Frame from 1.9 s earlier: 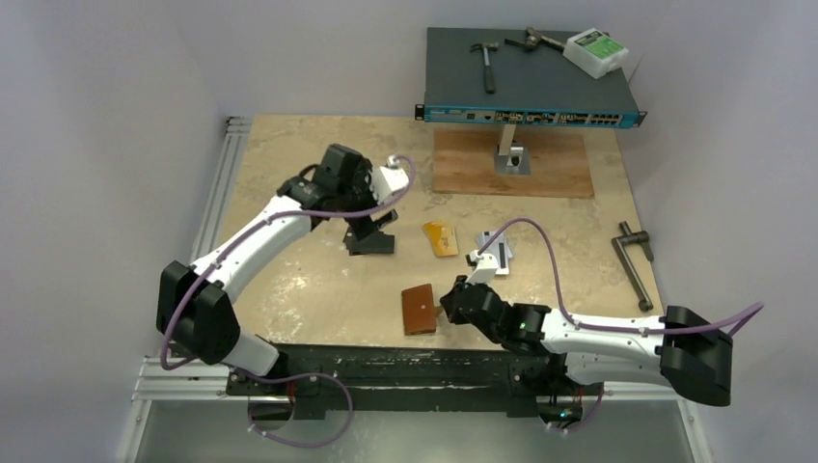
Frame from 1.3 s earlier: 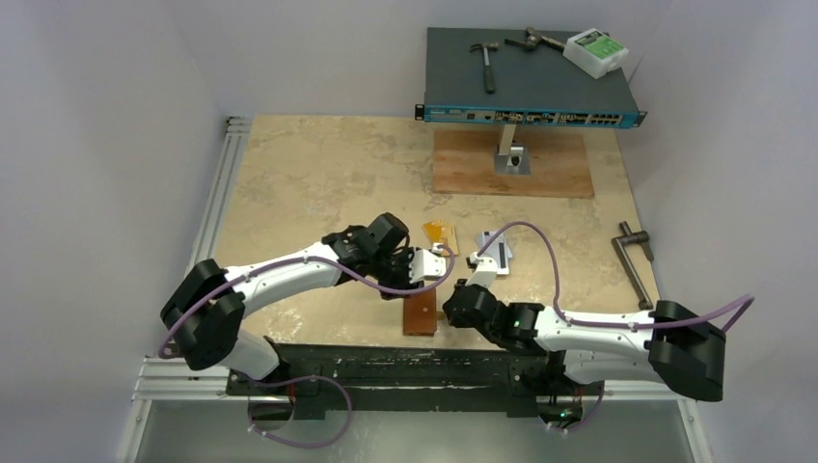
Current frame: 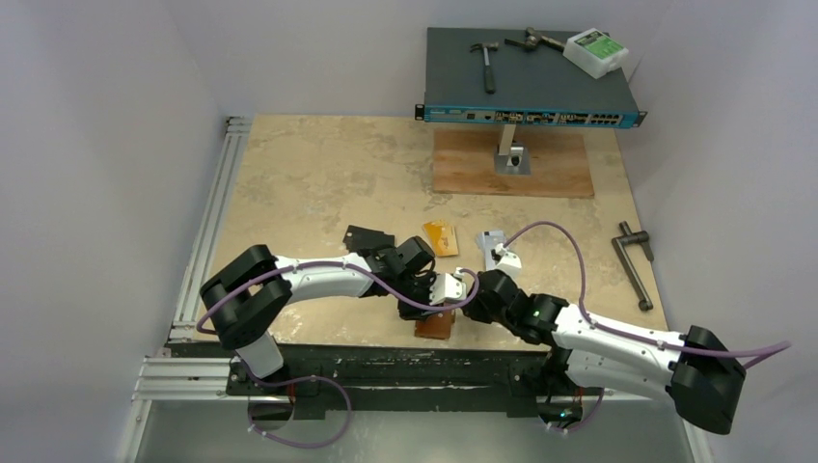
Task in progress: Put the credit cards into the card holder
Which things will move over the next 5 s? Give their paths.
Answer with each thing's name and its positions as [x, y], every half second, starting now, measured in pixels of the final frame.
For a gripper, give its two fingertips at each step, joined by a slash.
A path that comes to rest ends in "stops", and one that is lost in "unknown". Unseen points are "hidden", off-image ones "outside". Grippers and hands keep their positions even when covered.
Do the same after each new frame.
robot's left gripper: [427, 308]/[426, 319] [427, 308]/[426, 317] [416, 286]/[417, 301] [387, 269]/[381, 288] [414, 308]/[400, 319] [428, 314]/[413, 321] [430, 313]/[417, 317] [425, 314]/[417, 317] stops
robot's right gripper: [460, 303]/[464, 304] [449, 303]/[465, 306] [443, 302]/[456, 304] [430, 297]/[445, 298] [440, 305]/[453, 305] [440, 309]/[455, 308] [442, 313]/[452, 312] [447, 311]/[450, 311] [449, 308]/[451, 307] [440, 310]/[442, 310] [436, 313]/[437, 313]

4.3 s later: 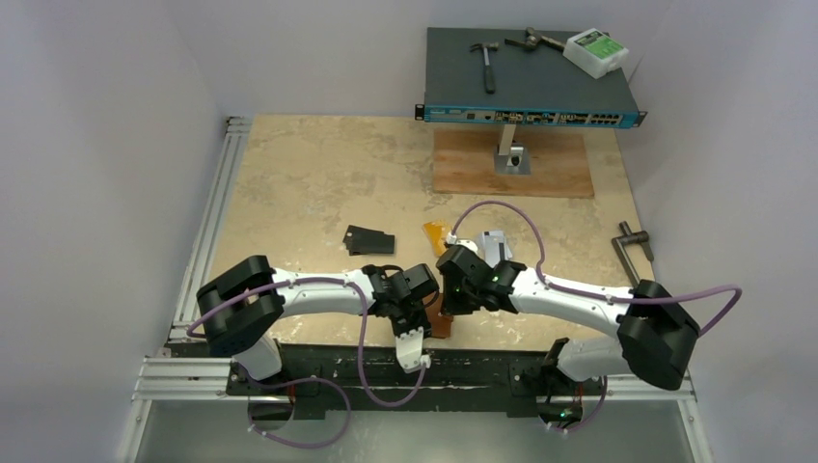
robot's right gripper: [442, 310]/[444, 310] [436, 312]/[438, 312] [435, 313]/[438, 313] [431, 306]/[448, 305] [437, 312]/[452, 310] [434, 299]/[447, 296] [429, 299]/[443, 298] [424, 313]/[443, 311] [435, 318]/[456, 315] [434, 307]/[451, 305] [434, 304]/[449, 302]

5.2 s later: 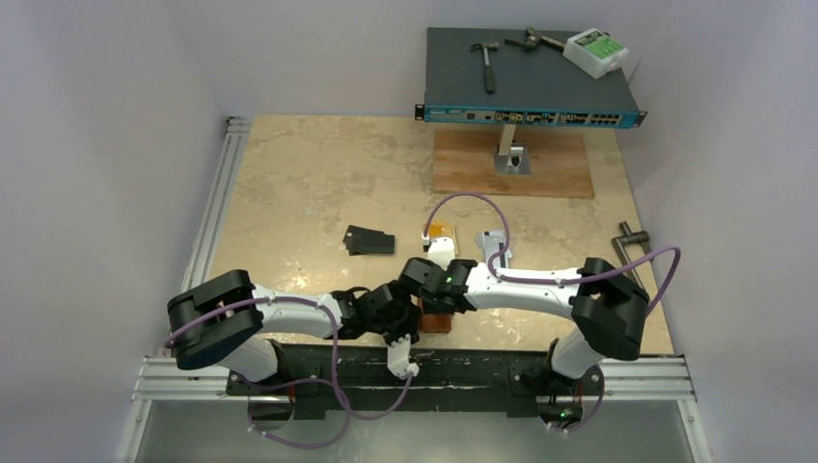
robot's right gripper: [435, 304]/[448, 302] [437, 308]/[447, 307] [443, 310]/[449, 309] [449, 315]/[465, 313] [454, 314]/[463, 313] [457, 315]/[462, 314] [457, 313]/[460, 313] [454, 311]/[456, 311] [440, 312]/[442, 311] stops

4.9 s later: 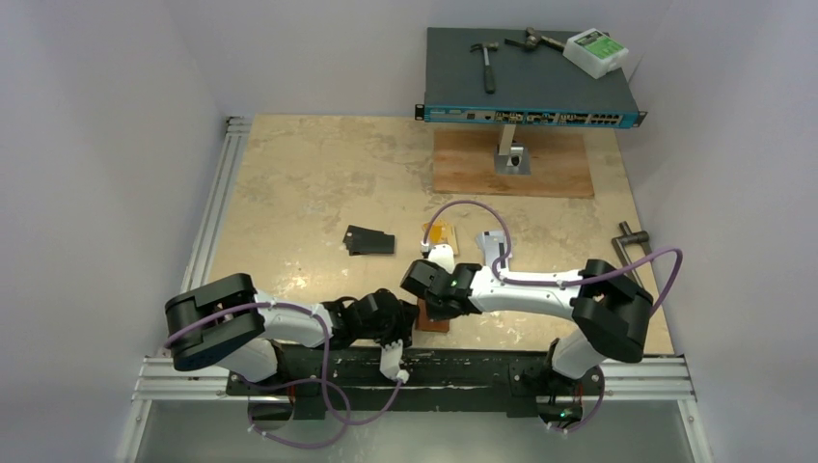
robot's left gripper: [418, 309]/[417, 310] [416, 309]/[415, 309] [416, 309]/[415, 309] [413, 311]/[412, 312] [413, 311]/[412, 312] [412, 311]/[412, 311] [412, 311]/[411, 312] [412, 311]/[411, 312] [398, 279]/[392, 285] [295, 201]/[314, 239] [250, 178]/[288, 184]
robot's right gripper: [438, 310]/[440, 310] [435, 307]/[436, 306] [433, 307]/[437, 306] [430, 294]/[436, 292] [434, 295]/[440, 294] [437, 299]/[441, 298] [437, 299]/[439, 299] [431, 297]/[433, 296] [427, 299]/[434, 298] [400, 278]/[439, 269] [470, 160]/[511, 168]

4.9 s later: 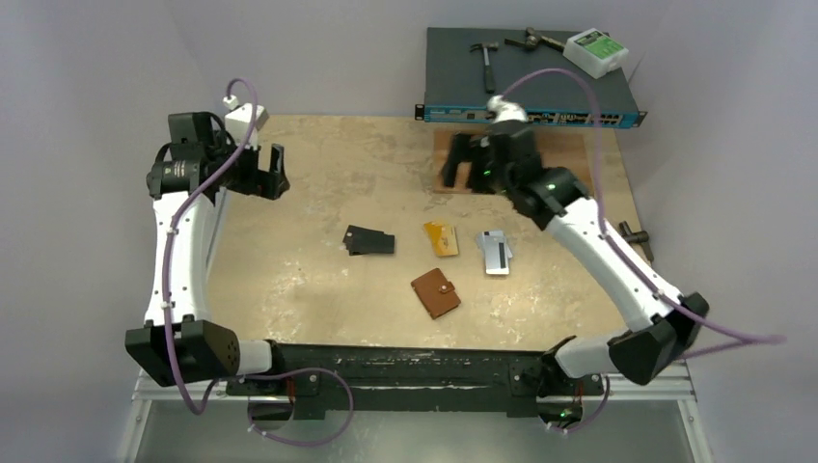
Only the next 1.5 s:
robot's left gripper: [252, 175]/[289, 185] [273, 210]/[305, 209] [285, 212]/[317, 216] [286, 213]/[320, 222]
robot's right gripper: [445, 172]/[486, 176] [540, 204]/[575, 220] [546, 202]/[581, 217] [536, 200]/[572, 211]

